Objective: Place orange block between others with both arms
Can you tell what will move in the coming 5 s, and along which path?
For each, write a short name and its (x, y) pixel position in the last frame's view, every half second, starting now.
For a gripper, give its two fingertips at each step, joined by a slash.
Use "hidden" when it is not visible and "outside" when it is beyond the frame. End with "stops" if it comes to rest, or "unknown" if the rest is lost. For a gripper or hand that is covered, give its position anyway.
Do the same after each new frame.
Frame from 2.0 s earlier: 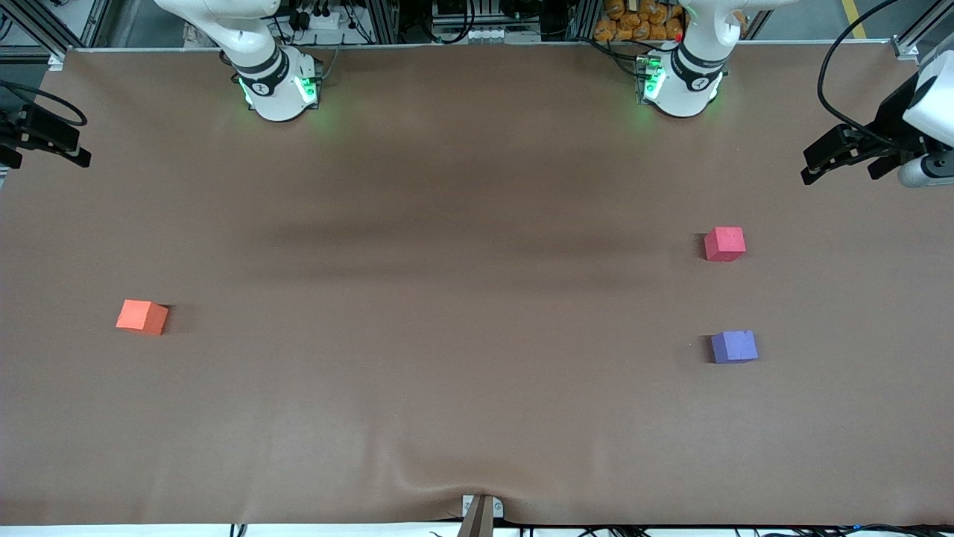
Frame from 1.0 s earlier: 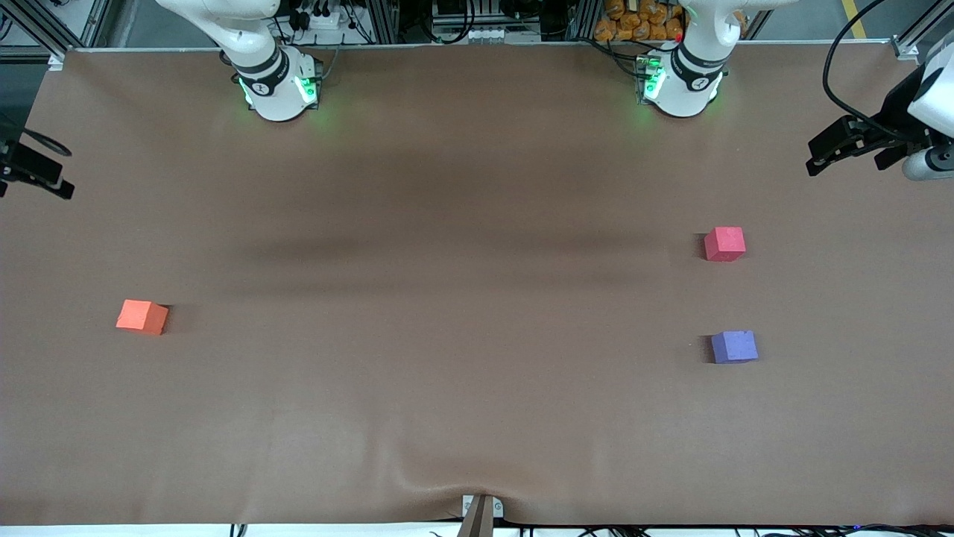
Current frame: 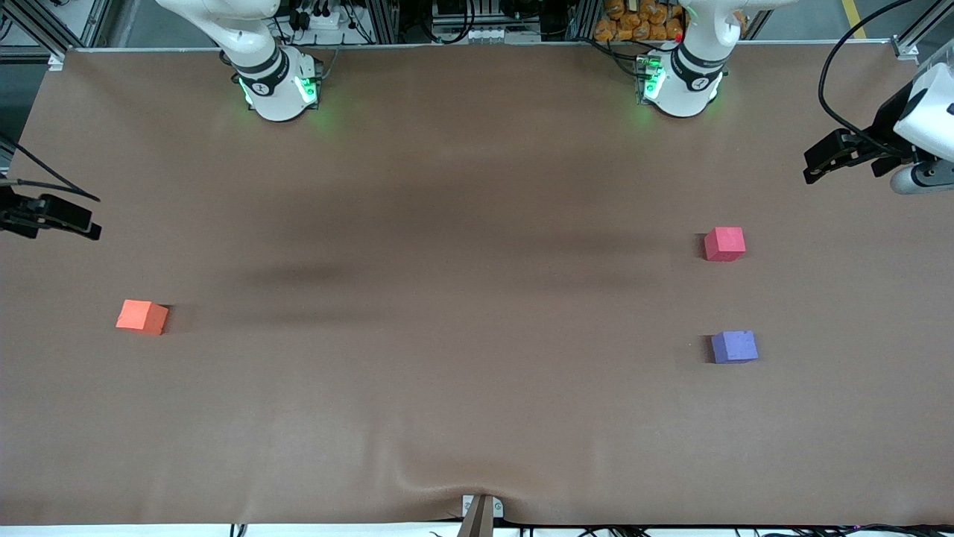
orange block: (143, 318) (143, 318) (143, 318) (143, 318) (143, 318) (144, 319) (165, 327) (265, 345) (358, 332) (444, 298) (473, 285)
robot's right gripper: (40, 235)/(97, 236) (64, 258)/(116, 261) (99, 313)/(144, 318) (77, 316)/(115, 321) (110, 316)/(151, 317) (121, 307)/(158, 309) (139, 322)/(162, 319) (221, 357)/(242, 343) (359, 325)/(375, 306) (422, 299)/(434, 279) (458, 290)/(462, 270)

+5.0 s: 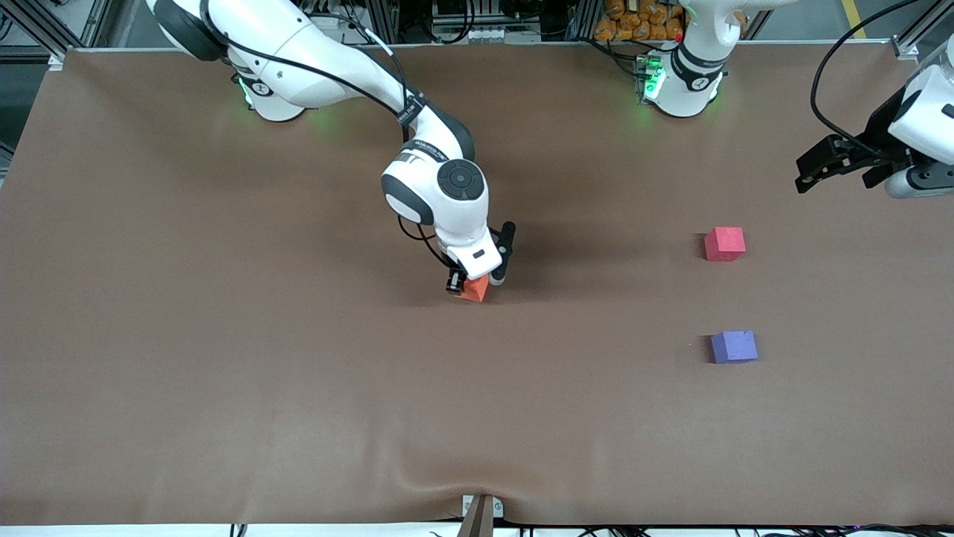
robot's left gripper: (801, 189)/(862, 183) (793, 198)/(854, 193) (781, 197)/(842, 194) (694, 219)/(752, 216) (551, 269)/(602, 261) (479, 286)/(523, 277) (458, 299)/(500, 290) (448, 308)/(488, 297) (450, 312)/(486, 294) (456, 306)/(488, 284) (455, 308)/(485, 283)
robot's right gripper: (457, 290)/(462, 270) (462, 304)/(461, 269) (438, 321)/(443, 280) (281, 379)/(308, 337) (160, 386)/(201, 350) (141, 371)/(182, 340) (129, 357)/(170, 330) (145, 358)/(185, 331) stops

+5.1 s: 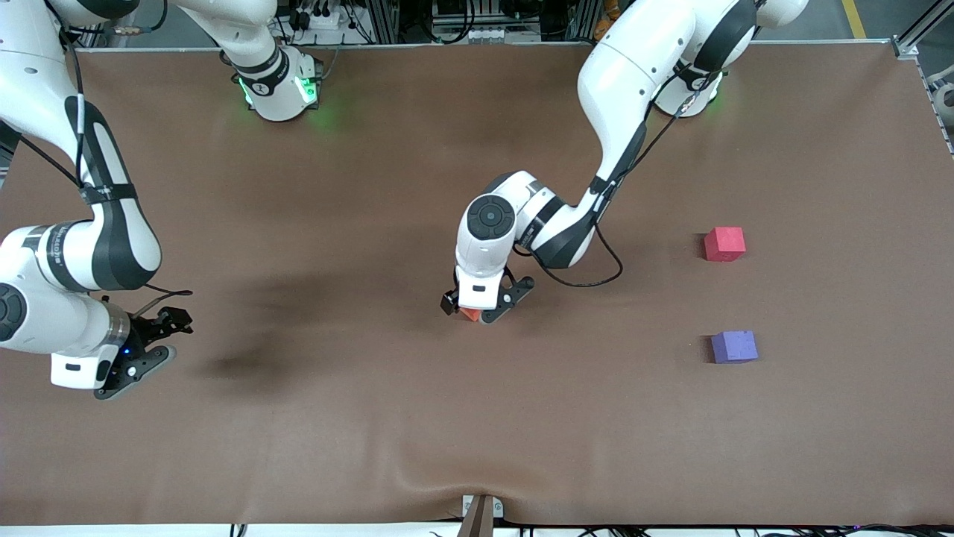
orange block: (473, 301) (473, 301) (472, 302) (481, 313) (548, 332) (672, 323) (740, 301) (735, 298) (730, 295) stops
robot's left gripper: (455, 309)/(485, 284) (457, 310)/(485, 284) (460, 310)/(485, 286) (460, 315)/(477, 300) (533, 341)/(554, 327) (676, 330)/(698, 321) (738, 298)/(760, 297) (728, 286)/(750, 286) (722, 291)/(743, 292) (716, 296)/(737, 297) (712, 298)/(742, 299)

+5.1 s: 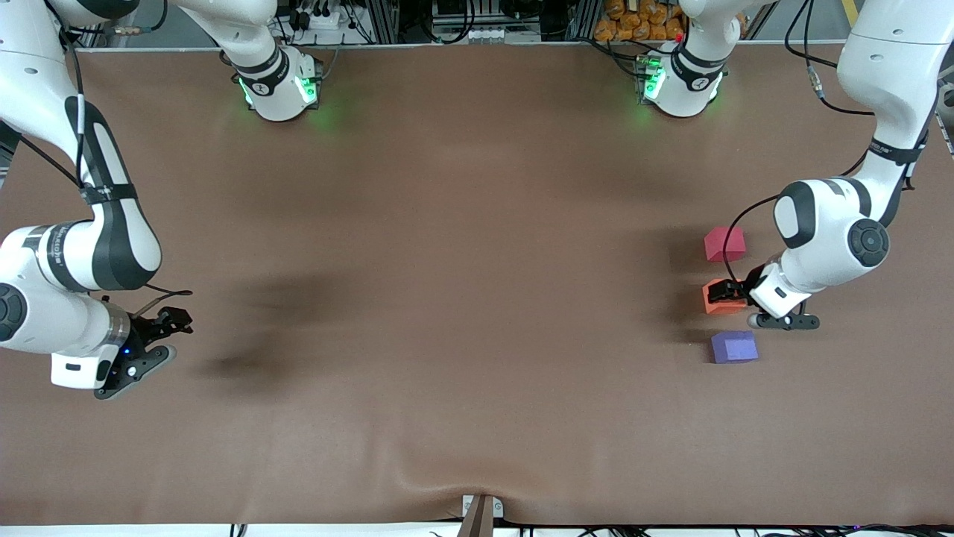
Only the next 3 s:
robot's left gripper: (713, 301)/(748, 302) (750, 306)/(793, 303) (805, 279)/(863, 276) (822, 229)/(890, 227) (827, 187)/(892, 183) (792, 164)/(855, 162) (817, 160)/(881, 156)
robot's right gripper: (146, 358)/(186, 331) (146, 358)/(186, 331) (146, 358)/(187, 331) (138, 349)/(180, 323) (65, 313)/(117, 294) (42, 257)/(99, 242) (44, 241)/(103, 225)

